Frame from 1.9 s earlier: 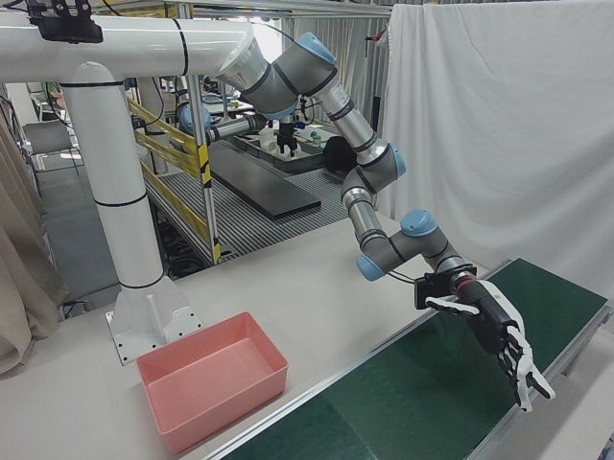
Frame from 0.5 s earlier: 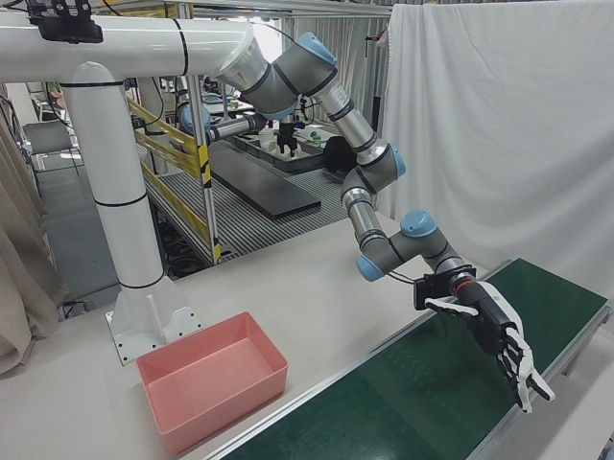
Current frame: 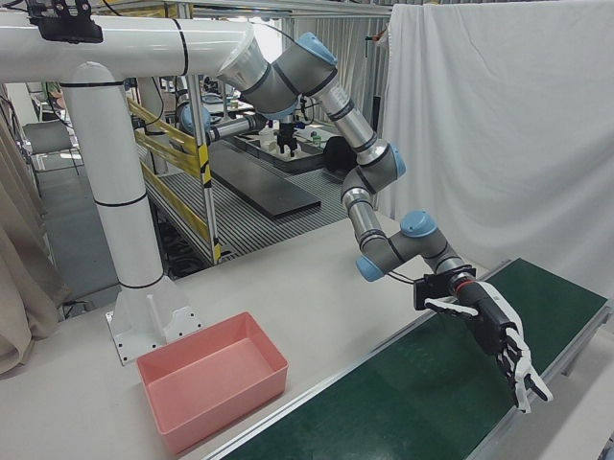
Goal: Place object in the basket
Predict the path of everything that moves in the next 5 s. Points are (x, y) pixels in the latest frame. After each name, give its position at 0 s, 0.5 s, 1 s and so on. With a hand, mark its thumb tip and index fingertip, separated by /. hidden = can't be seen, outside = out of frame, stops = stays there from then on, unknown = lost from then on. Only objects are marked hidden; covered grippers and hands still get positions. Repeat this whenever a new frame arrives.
five-fingered robot hand: (427, 302)/(525, 407) (426, 309)/(524, 406) (425, 316)/(522, 405) (424, 319)/(521, 404) (425, 318)/(520, 402) (426, 318)/(521, 401) (426, 316)/(523, 401) stops

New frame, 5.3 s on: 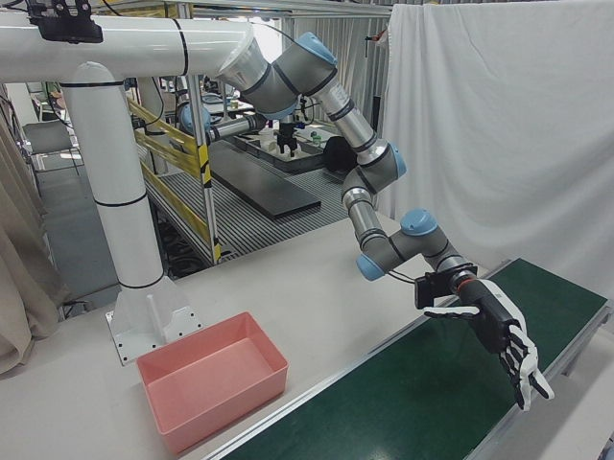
clear plastic bottle with red cap: hidden hidden hidden (232, 457) (256, 454) (281, 451) (304, 446) (322, 436) (340, 427) (356, 418) (371, 408)
five-fingered robot hand: (426, 310)/(525, 401) (425, 309)/(526, 401) (422, 306)/(522, 395) (416, 300)/(513, 383) (396, 308)/(492, 388) (376, 316)/(471, 392) (361, 322)/(455, 394) (358, 325)/(448, 389) (356, 329)/(439, 396) (353, 335)/(433, 407) (352, 342)/(433, 418)

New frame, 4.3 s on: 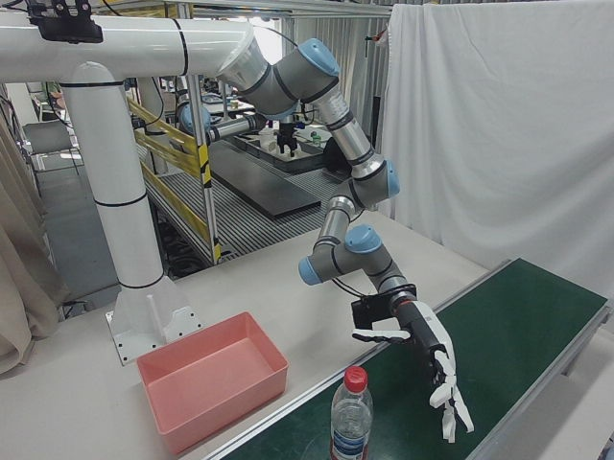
clear plastic bottle with red cap: (351, 421) (366, 411) (381, 401) (390, 394) (396, 388) (337, 365) (279, 343) (236, 325) (231, 318) (226, 311) (227, 322)
five-fingered robot hand: (354, 333)/(433, 403) (352, 340)/(433, 415) (351, 347)/(434, 426) (351, 364)/(419, 416) (350, 383)/(399, 399) (303, 355)/(332, 378) (256, 327)/(266, 358) (221, 305)/(217, 342) (217, 298)/(213, 339) (206, 280)/(206, 333) (195, 261)/(197, 329)

